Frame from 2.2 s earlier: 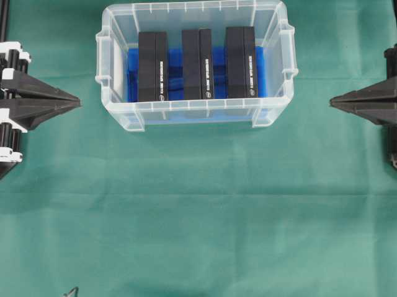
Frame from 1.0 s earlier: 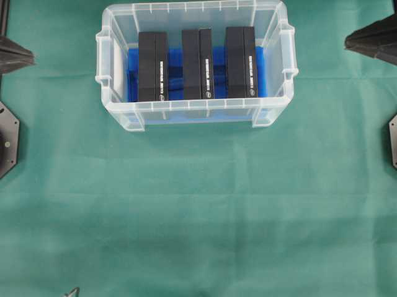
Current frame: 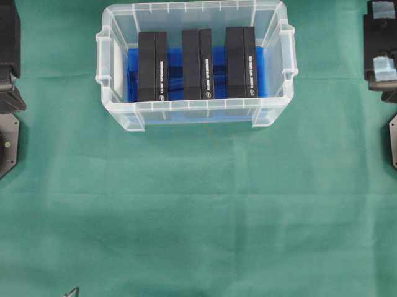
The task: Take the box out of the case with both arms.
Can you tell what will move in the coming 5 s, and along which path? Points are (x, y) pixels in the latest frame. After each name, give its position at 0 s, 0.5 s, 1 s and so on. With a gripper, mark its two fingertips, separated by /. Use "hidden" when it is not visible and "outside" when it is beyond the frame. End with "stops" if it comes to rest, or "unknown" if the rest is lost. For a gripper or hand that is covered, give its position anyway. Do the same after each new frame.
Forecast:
robot's left gripper: (20, 105)/(20, 109) (19, 103)/(21, 107) (7, 101)/(11, 102) (8, 59)/(12, 60) (1, 49)/(13, 50) outside/(37, 61) outside/(42, 56) (20, 52)/(74, 53) (68, 46)/(122, 51) (101, 40)/(154, 48) (117, 41)/(169, 49)
robot's right gripper: (389, 103)/(389, 101) (388, 93)/(389, 91) (386, 91)/(388, 91) (381, 49)/(383, 49) (378, 36)/(379, 36) (356, 40)/outside (351, 35)/outside (311, 28)/(364, 27) (260, 36)/(311, 32) (232, 36)/(283, 32) (225, 39)/(275, 34)

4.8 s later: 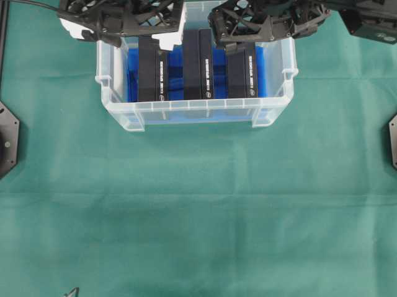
robot's left gripper: (113, 39)/(165, 47) (121, 42)/(172, 50) (122, 43)/(173, 51) (122, 43)/(173, 51) (122, 43)/(173, 51) (122, 42)/(173, 50) (122, 42)/(173, 50) (125, 37)/(175, 44) (130, 49)/(177, 54) (133, 59)/(176, 62) (130, 61)/(172, 63)
robot's right gripper: (225, 39)/(275, 34) (224, 40)/(274, 35) (223, 41)/(272, 36) (222, 41)/(271, 36) (221, 41)/(271, 36) (222, 40)/(271, 36) (222, 41)/(271, 36) (223, 43)/(273, 38) (221, 54)/(267, 49) (224, 60)/(267, 56) (221, 63)/(264, 58)

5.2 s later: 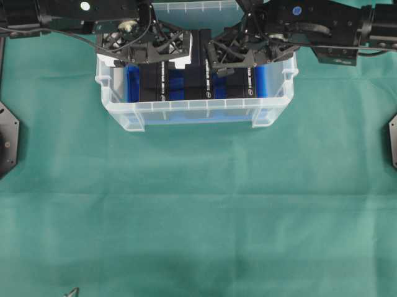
black camera box: (154, 71) (154, 70) (153, 70) (153, 70) (148, 66) (146, 56) (145, 45) (144, 42) stops
black camera box: (240, 66) (242, 66) (243, 66) (243, 66) (249, 60) (250, 44) (251, 28) (252, 24) (255, 26) stops
robot's left gripper: (129, 63)/(172, 66) (129, 64)/(171, 67) (134, 65)/(164, 68) (134, 66)/(164, 68) (132, 62)/(163, 64) (137, 34)/(172, 37) (124, 10)/(164, 15) (125, 3)/(166, 9) stops
robot's right gripper: (221, 64)/(263, 59) (222, 67)/(264, 64) (236, 68)/(266, 67) (235, 67)/(265, 66) (235, 54)/(265, 53) (231, 22)/(265, 22) outside outside outside stops

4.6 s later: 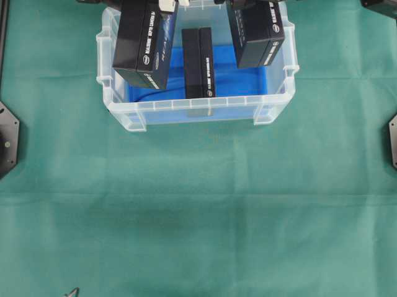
black camera box: (145, 41) (145, 41) (145, 41) (145, 41) (147, 56) (151, 99) (148, 143) (144, 169) (144, 172) (144, 180) (145, 187)
black camera box: (256, 26) (256, 26) (256, 26) (255, 27) (255, 44) (254, 83) (257, 126) (259, 150) (257, 148) (253, 152) (251, 156)
robot's left gripper: (125, 3)/(166, 10) (125, 3)/(166, 9) (124, 3)/(166, 9) (124, 3)/(166, 9) (127, 15)/(168, 22) (132, 67)/(174, 75) (126, 134)/(170, 142) (123, 150)/(167, 159) (121, 153)/(164, 162) (128, 163)/(169, 173) (123, 169)/(164, 178)
robot's right gripper: outside outside outside outside (235, 7)/(274, 5) (232, 68)/(272, 63) (239, 128)/(280, 122) (242, 146)/(284, 140) (241, 141)/(283, 135) (235, 150)/(275, 144) (236, 151)/(276, 146)

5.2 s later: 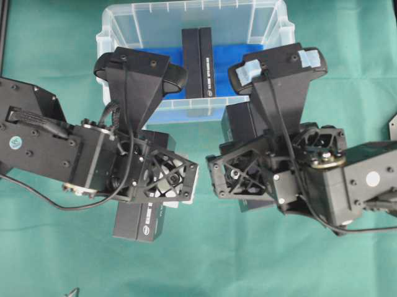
black camera box: (145, 186) (148, 186) (158, 196) (161, 203) (162, 206) (162, 207) stops
black camera box: (251, 157) (251, 157) (252, 178) (245, 190) (241, 194) (238, 196) (235, 198) stops
robot's left gripper: (123, 169)/(164, 178) (126, 169)/(167, 178) (137, 184)/(173, 191) (143, 194)/(174, 200) (145, 197)/(176, 205) (139, 198)/(182, 208) (142, 198)/(188, 208) (119, 173)/(173, 184) (113, 164)/(169, 176) (110, 163)/(167, 176) (40, 159)/(98, 170)
robot's right gripper: (236, 152)/(276, 147) (236, 152)/(276, 147) (241, 174)/(276, 171) (234, 188)/(264, 185) (227, 192)/(257, 189) (219, 194)/(261, 188) (224, 186)/(268, 180) (226, 160)/(278, 150) (233, 154)/(286, 142) (235, 153)/(289, 141) (302, 148)/(356, 138)

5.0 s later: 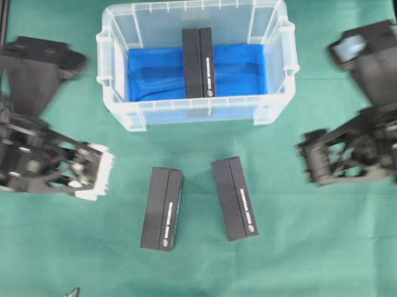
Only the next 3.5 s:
robot's left gripper: (36, 158)/(94, 169) outside/(39, 164) outside/(38, 157) outside/(39, 120) outside/(40, 70) outside/(44, 47) stops
robot's right gripper: (306, 147)/(360, 138) (363, 132)/outside (352, 135)/outside (347, 91)/outside (351, 26)/outside (349, 5)/outside stops

